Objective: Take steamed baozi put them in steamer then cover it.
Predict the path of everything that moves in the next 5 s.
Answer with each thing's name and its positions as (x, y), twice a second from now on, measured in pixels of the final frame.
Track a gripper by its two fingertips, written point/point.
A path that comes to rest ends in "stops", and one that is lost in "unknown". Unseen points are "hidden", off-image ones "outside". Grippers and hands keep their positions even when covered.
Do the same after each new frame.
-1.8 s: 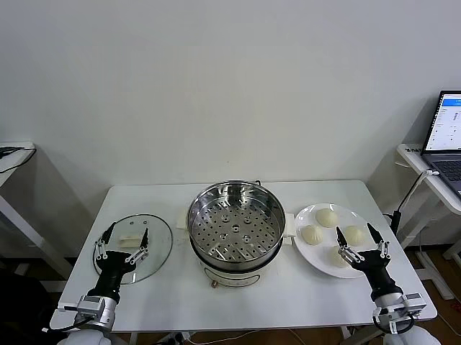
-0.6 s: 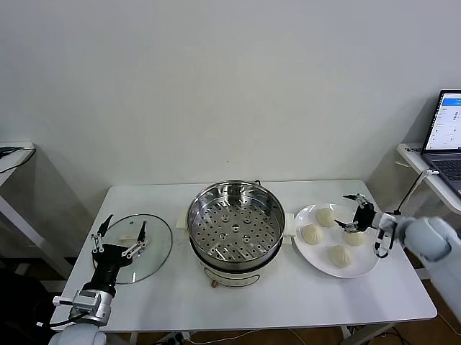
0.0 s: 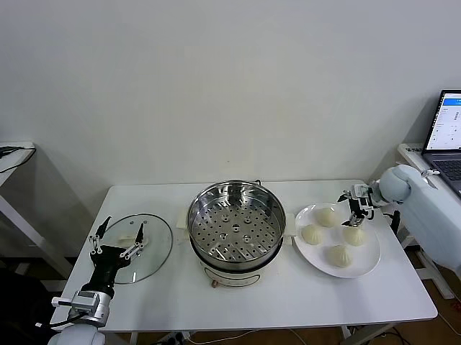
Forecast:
white baozi: (326, 217) (326, 217) (326, 217) (327, 214) (331, 191) (295, 185) (256, 190) (242, 200) (236, 204) stops
robot's left gripper: (107, 217)/(142, 223) (103, 218)/(138, 223) (102, 218)/(137, 223) (101, 217)/(136, 223) (100, 217)/(135, 223) (91, 217)/(127, 223) (79, 219)/(117, 224) (72, 220)/(110, 225) (71, 219)/(109, 224) (70, 220)/(109, 225) (76, 219)/(114, 224)
robot's right gripper: (339, 203)/(343, 225) (330, 207)/(336, 228) (328, 208)/(333, 227) (329, 207)/(334, 225) (326, 171)/(336, 189) (276, 172)/(296, 183) (237, 193)/(260, 196) (229, 203)/(250, 205) (226, 204)/(247, 206) (229, 194)/(255, 200) (288, 182)/(309, 202)

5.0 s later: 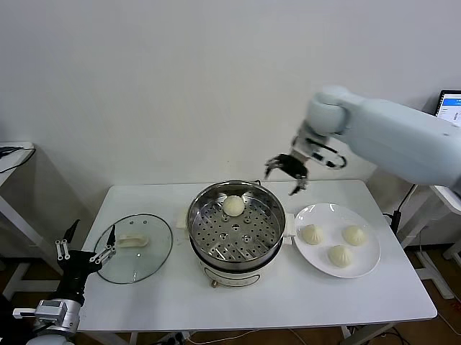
white baozi: (312, 234) (312, 234) (312, 234) (312, 234) (312, 234) (314, 231) (322, 212) (297, 204) (251, 212) (220, 219) (211, 224)
robot's right gripper: (288, 182)/(309, 202) (321, 205)/(332, 229) (319, 216)/(326, 239) (313, 222)/(319, 245) (313, 226)/(318, 245) (317, 223)/(322, 241) (327, 198)/(334, 219) (287, 196)/(295, 218) (240, 206)/(249, 229) (216, 210)/(223, 231) (208, 212)/(216, 236)

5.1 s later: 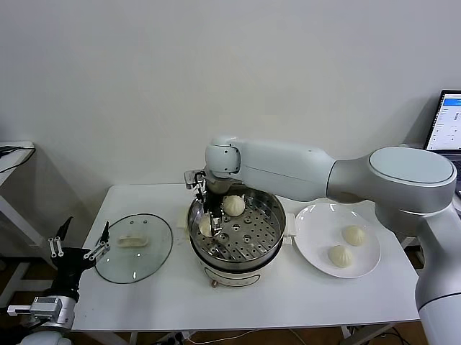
white baozi: (340, 256) (340, 256) (340, 256) (340, 256) (340, 256) (340, 256) (340, 256) (341, 254) (336, 221) (302, 216) (267, 210)
robot's left gripper: (68, 217)/(107, 221) (75, 215)/(114, 220) (81, 217)/(120, 223) (83, 219)/(121, 224) (82, 219)/(120, 224) (82, 219)/(119, 225) (82, 220)/(119, 226) (82, 219)/(120, 225) (82, 218)/(120, 223) (80, 218)/(118, 224) (76, 219)/(114, 224)
robot's right gripper: (210, 211)/(218, 235) (265, 196)/(275, 221) (326, 219)/(336, 245) (352, 235)/(363, 260) (345, 240)/(355, 264) (340, 244)/(351, 268) (339, 248)/(349, 268) (340, 246)/(349, 265) (332, 208)/(342, 229) (292, 179)/(308, 197) (251, 191)/(273, 199)

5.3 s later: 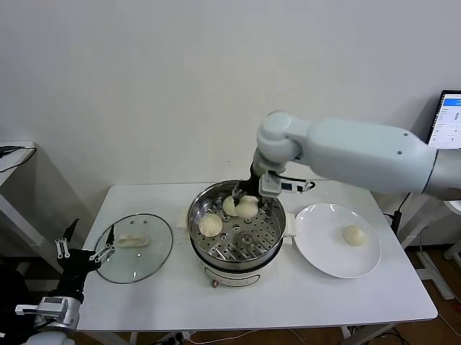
white baozi: (246, 207) (237, 231) (233, 244) stops
white baozi: (354, 235) (354, 235) (354, 235) (354, 235) (354, 235) (354, 235) (354, 235) (354, 235) (354, 234) (354, 233) (357, 222)
robot's left gripper: (75, 219)/(113, 224) (75, 220)/(113, 225) (72, 221)/(110, 225) (72, 220)/(110, 225) (78, 219)/(115, 225) (84, 218)/(121, 224) (84, 220)/(121, 225) (83, 220)/(120, 226) (84, 221)/(121, 226) stops
robot's right gripper: (236, 209)/(258, 212) (224, 237)/(246, 236) (224, 250)/(247, 247) (227, 232)/(257, 233) (282, 198)/(306, 217) (340, 205)/(355, 228) (360, 217)/(371, 240) (356, 223)/(366, 246) (354, 225)/(364, 247) (354, 226)/(362, 244) (360, 214)/(368, 233)

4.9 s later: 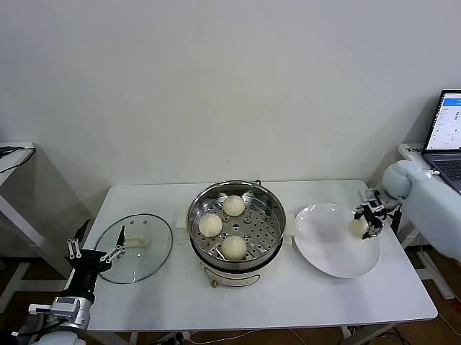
white baozi: (359, 227) (346, 203) (302, 203) (281, 209) (261, 215) (256, 221) stops
robot's left gripper: (86, 220)/(123, 225) (87, 217)/(124, 224) (85, 214)/(122, 220) (78, 215)/(116, 221) (74, 216)/(112, 221) (73, 217)/(110, 222) (77, 220)/(113, 225) (85, 218)/(121, 224) (95, 213)/(131, 220) (100, 215)/(135, 222) (105, 224)/(134, 237)
robot's right gripper: (359, 219)/(367, 238) (344, 193)/(352, 214) (300, 195)/(309, 219) (271, 204)/(280, 226) (261, 207)/(268, 227) (256, 213)/(263, 232) (259, 205)/(267, 229) (279, 182)/(282, 209) (301, 141)/(285, 166) (342, 159)/(312, 168) (355, 206)/(324, 206)

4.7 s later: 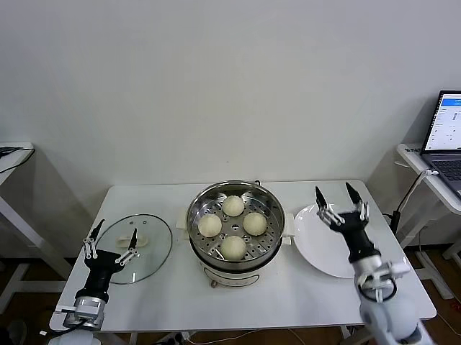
glass lid with white handle: (133, 249) (133, 249) (133, 249) (133, 249) (133, 249) (133, 248) (116, 234) (100, 221) (142, 208) (192, 211) (210, 213)
robot's left gripper: (101, 219)/(135, 227) (113, 230)/(133, 246) (126, 236)/(135, 251) (128, 225)/(134, 240) (129, 218)/(135, 233) (133, 221)/(136, 229) (130, 221)/(131, 223) (101, 196)/(103, 198) (139, 178)/(141, 181) (191, 179)/(192, 182) (221, 184)/(222, 187)
robot's right gripper: (350, 186)/(319, 189) (354, 213)/(323, 211) (350, 221)/(319, 219) (350, 223)/(319, 220) (350, 224)/(319, 221) (350, 224)/(319, 221) (349, 224)/(318, 221) (347, 221)/(316, 218) (352, 219)/(321, 216) (358, 220)/(327, 216) (357, 222)/(326, 217)

